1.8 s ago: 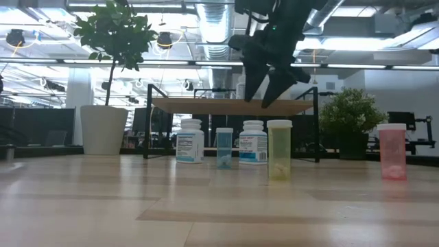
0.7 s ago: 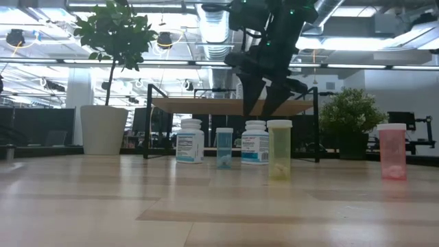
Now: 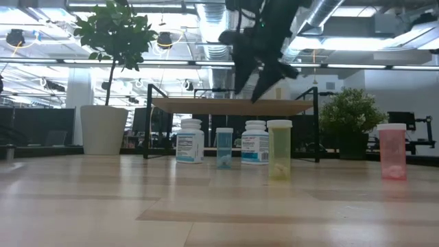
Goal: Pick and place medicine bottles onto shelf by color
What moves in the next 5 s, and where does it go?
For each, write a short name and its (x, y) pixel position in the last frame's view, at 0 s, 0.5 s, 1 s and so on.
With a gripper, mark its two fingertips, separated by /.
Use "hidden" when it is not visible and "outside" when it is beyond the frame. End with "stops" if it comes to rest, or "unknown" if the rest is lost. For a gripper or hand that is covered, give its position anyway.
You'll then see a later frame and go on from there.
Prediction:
white melatonin bottle with blue label: (255, 143) (255, 143) (255, 143) (255, 143) (255, 143) (255, 143) (252, 143) (248, 143) (247, 143) (240, 143) (238, 137)
robot's right gripper: (235, 96)/(252, 103) (229, 82)/(243, 92) (229, 81)/(242, 92) (239, 89)/(259, 99) (243, 99)/(266, 106) (242, 109)/(265, 115) (239, 129)/(262, 133) (239, 130)/(261, 134) (244, 131)/(258, 133) (234, 137)/(248, 139) (236, 142)/(246, 143)

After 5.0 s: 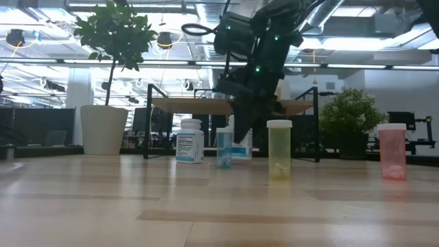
white melatonin bottle with blue label: (238, 137) (213, 65) (221, 60) (219, 76) (222, 84) stops
robot's right gripper: (236, 142)/(246, 143) (214, 69)/(221, 74) (220, 62)/(225, 66) (220, 78)/(223, 79) (222, 91)/(224, 92) (222, 90)/(226, 90) (236, 63)/(239, 65) (271, 70)/(275, 72) (269, 85)/(271, 86) (262, 87)/(263, 87) (250, 82)/(251, 82)

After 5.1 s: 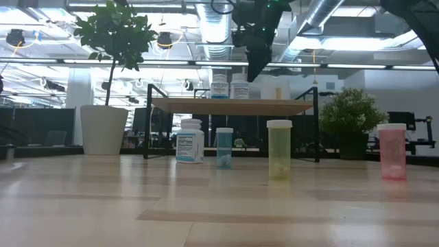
robot's left gripper: (126, 6)/outside (126, 6)/outside (126, 6)/outside (126, 6)/outside (117, 6)/outside (112, 1)/outside (114, 3)/outside (117, 7)/outside stops
robot's right gripper: (248, 81)/(249, 82) (249, 81)/(250, 81) (232, 30)/(232, 33) (224, 10)/(222, 30) (189, 73)/(201, 88) (184, 94)/(204, 99) (178, 98)/(201, 104) (176, 103)/(200, 109) (180, 109)/(205, 113) (178, 114)/(204, 117) (176, 115)/(201, 118)

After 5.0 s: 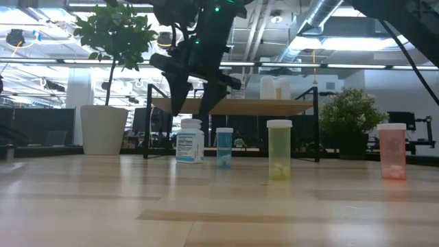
white medicine bottle with teal label: (190, 141) (190, 141) (182, 149) (180, 153) stops
robot's left gripper: (116, 7)/outside (116, 7)/outside (116, 7)/outside (116, 6)/outside (112, 7)/outside (112, 9)/outside (125, 31)/(126, 21) (134, 79)/(136, 74) (157, 95)/(163, 90) (170, 129)/(180, 126) (166, 149)/(178, 153)
robot's right gripper: (176, 115)/(201, 118) (177, 115)/(203, 117) (174, 125)/(200, 126) (175, 134)/(201, 134) (186, 73)/(205, 83) (262, 33)/(260, 45) (374, 39)/(369, 51) (424, 23)/(413, 44) (436, 20)/(414, 42) outside/(420, 40) outside/(420, 39)

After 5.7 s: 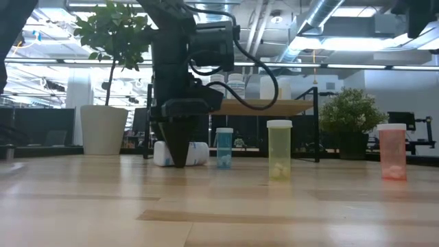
white medicine bottle with teal label: (181, 154) (198, 98) (215, 42) (220, 44) (221, 61) (222, 76) (222, 82) (223, 83) (224, 83) stops
robot's left gripper: (171, 166)/(179, 172) (180, 151)/(186, 152) (213, 56)/(221, 50) (224, 53)/(236, 48) (219, 71)/(231, 69) (224, 83)/(235, 82) (224, 88)/(237, 87) (221, 80)/(239, 79) (214, 37)/(232, 35) (212, 79)/(223, 79) (220, 79)/(226, 79)
robot's right gripper: outside/(417, 38) outside/(415, 40) outside/(415, 42) outside/(413, 42) outside/(409, 42) stops

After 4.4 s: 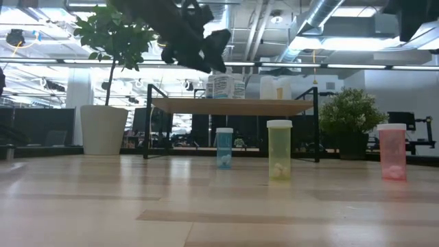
robot's left gripper: (212, 72)/(225, 72) (220, 79)/(226, 79) (227, 67)/(233, 66) (214, 31)/(221, 22) (199, 90)/(211, 82) (191, 77)/(200, 69) (175, 59)/(179, 49) (167, 30)/(169, 16) (166, 31)/(167, 16) (167, 35)/(170, 21) (168, 38)/(174, 25)
robot's right gripper: (438, 18)/(408, 41) (438, 18)/(408, 41) (438, 18)/(408, 41) outside/(408, 57) outside/(411, 62) outside/(431, 93) outside outside (396, 1)/(411, 34) outside outside

